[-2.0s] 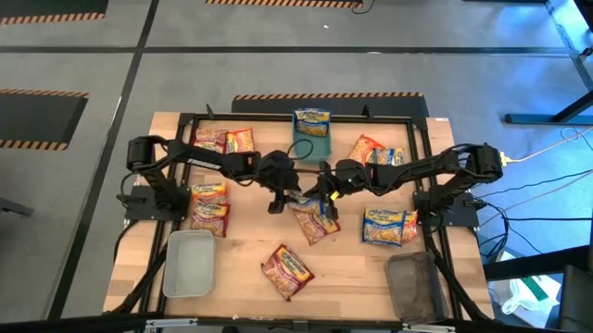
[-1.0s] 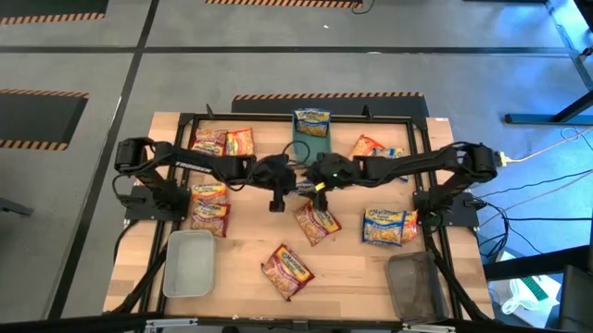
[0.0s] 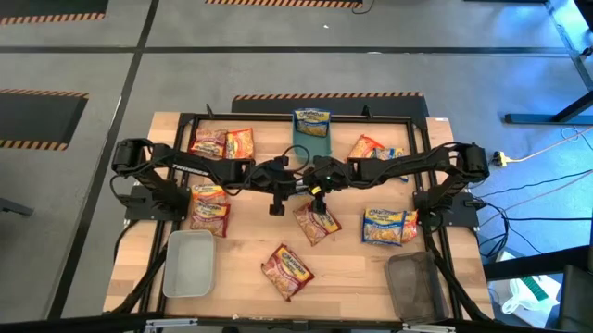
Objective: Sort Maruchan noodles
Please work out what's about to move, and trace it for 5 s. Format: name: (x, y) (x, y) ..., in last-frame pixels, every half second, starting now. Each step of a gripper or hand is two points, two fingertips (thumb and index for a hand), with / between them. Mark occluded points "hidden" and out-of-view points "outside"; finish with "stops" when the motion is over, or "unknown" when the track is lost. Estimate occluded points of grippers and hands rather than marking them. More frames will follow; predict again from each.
blue noodle packet: (301, 185) (301, 179) (307, 156) (315, 128) (313, 127) (310, 127) (310, 130) (311, 133) (312, 135) stops
robot's left gripper: (299, 187)/(299, 193) (278, 181)/(278, 189) (262, 184)/(262, 192) stops
robot's right gripper: (300, 189)/(300, 188) (301, 186)/(301, 186) (307, 152)/(307, 152) (313, 126)/(313, 126) (310, 129)/(310, 129) (310, 130)/(311, 128) (309, 129)/(312, 116) (311, 126)/(316, 113) (313, 132)/(319, 120) (312, 127)/(320, 117) (316, 121)/(324, 113)

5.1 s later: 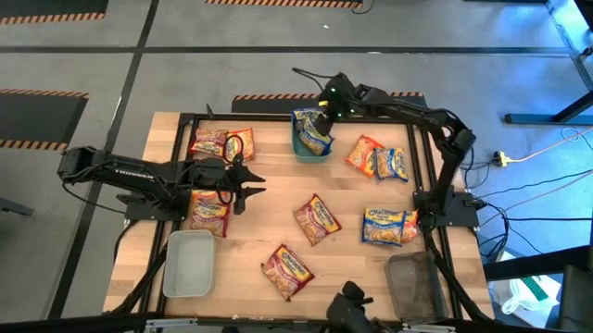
blue noodle packet: (315, 137) (315, 137) (315, 138) (314, 137) (307, 134) (298, 132) stops
blue noodle packet: (310, 121) (310, 121) (310, 121) (310, 121) (305, 121) (299, 121) stops
teal plastic bin: (311, 139) (311, 139) (311, 139) (311, 139) (305, 139) (297, 139) stops
operator's hand: outside outside outside outside outside (324, 320)/(322, 303) (324, 317)/(321, 296) (333, 328)/(330, 316) outside outside outside
robot's left gripper: (266, 181)/(266, 189) (266, 181)/(266, 189) (266, 181)/(266, 189) (266, 181)/(266, 189) (266, 181)/(266, 189) (266, 181)/(266, 189) (266, 181)/(266, 189) (266, 181)/(266, 189) (266, 182)/(267, 189) (277, 198)/(277, 206) (283, 211)/(284, 218)
robot's right gripper: (315, 123)/(323, 114) (315, 126)/(323, 118) (312, 141)/(318, 133) (314, 137)/(314, 136) (304, 132)/(304, 132) (299, 132)/(299, 132) (297, 131)/(297, 122) (298, 130)/(299, 117) (310, 158)/(310, 148) (335, 194)/(335, 184) (337, 206)/(337, 198)

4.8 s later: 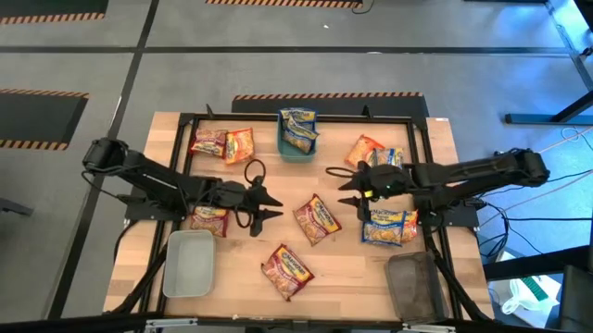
blue noodle packet: (383, 227) (383, 227) (383, 227) (378, 228) (368, 225) (347, 205) (338, 201) (329, 196) (327, 194) (322, 193) (311, 191)
dark red noodle packet: (317, 219) (317, 219) (317, 219) (317, 219) (317, 219) (309, 218) stops
robot's left gripper: (283, 206)/(284, 213) (284, 214)/(285, 222) (283, 218)/(283, 225) (284, 215)/(284, 222) (285, 209)/(285, 216) (286, 203)/(287, 210) (289, 191)/(291, 201) (293, 184)/(296, 194) stops
robot's right gripper: (338, 201)/(339, 191) (342, 214)/(343, 204) (378, 214)/(385, 202) (370, 223)/(374, 214) (363, 214)/(363, 214) (344, 199)/(344, 199) (337, 195)/(337, 195) (327, 190)/(327, 190) (325, 187)/(325, 187) (321, 187)/(321, 187) (310, 186)/(310, 186)

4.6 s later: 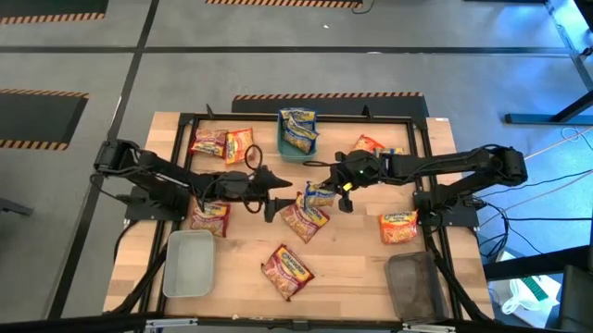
blue noodle packet: (321, 193) (308, 191) (296, 188) (289, 187) (291, 187) (293, 188) stops
robot's left gripper: (293, 184)/(296, 200) (291, 183)/(294, 198) (289, 181)/(294, 196) (291, 185)/(294, 194) (293, 190)/(294, 195) (293, 192)/(294, 198) stops
robot's right gripper: (320, 188)/(320, 188) (307, 185)/(307, 185) (298, 181)/(298, 181) (289, 185)/(289, 184) (288, 185)/(288, 183) (305, 186)/(305, 169) (310, 195)/(309, 177) (309, 193)/(307, 175) (304, 190)/(305, 168) (294, 201)/(294, 179) (289, 202)/(289, 185)

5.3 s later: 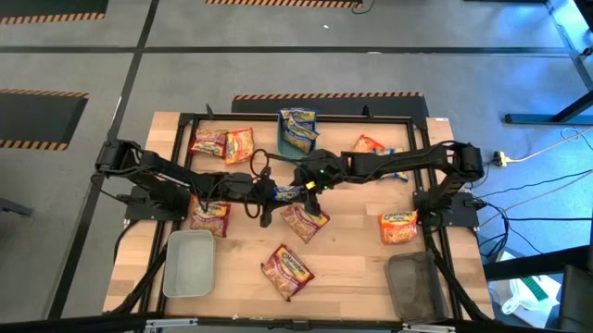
blue noodle packet: (292, 192) (291, 191) (288, 189) (291, 169) (300, 126) (301, 127) (301, 136) (302, 139) stops
robot's left gripper: (292, 196)/(292, 203) (292, 196)/(292, 203) (287, 191)/(288, 205) (267, 186)/(269, 199) stops
robot's right gripper: (289, 200)/(288, 189) (289, 198)/(288, 193) (288, 194)/(288, 189) (298, 174)/(299, 168) (307, 134)/(308, 128) (304, 133)/(305, 128) (302, 145)/(303, 141) (304, 145)/(305, 140) (301, 144)/(305, 133) (299, 143)/(305, 128) (314, 163)/(318, 146)

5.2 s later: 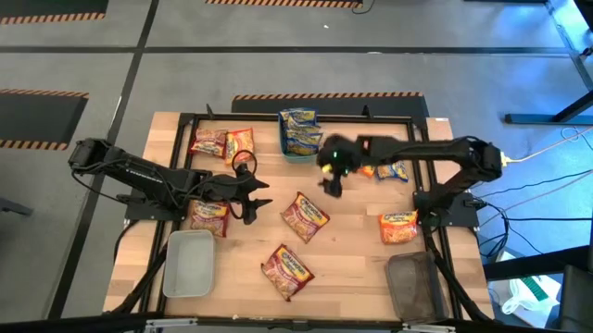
blue noodle packet: (391, 164) (391, 164) (391, 164) (391, 164) (391, 164) (391, 164) (392, 165) (393, 170) (376, 186) (355, 193) (336, 197)
robot's left gripper: (270, 187)/(273, 200) (271, 184)/(274, 197) (274, 184)/(277, 197) (279, 190)/(282, 203) (279, 190)/(282, 203) (279, 189)/(281, 202) (279, 190)/(281, 203) (279, 190)/(281, 203) (280, 189)/(283, 202) stops
robot's right gripper: (318, 186)/(322, 169) (338, 189)/(343, 171) (362, 179)/(372, 163) (376, 178)/(387, 165) (378, 178)/(390, 165) (381, 168)/(395, 156) (378, 169)/(392, 161) (381, 178)/(395, 170) (366, 194)/(377, 185) (342, 206)/(350, 195) (313, 213)/(317, 199)

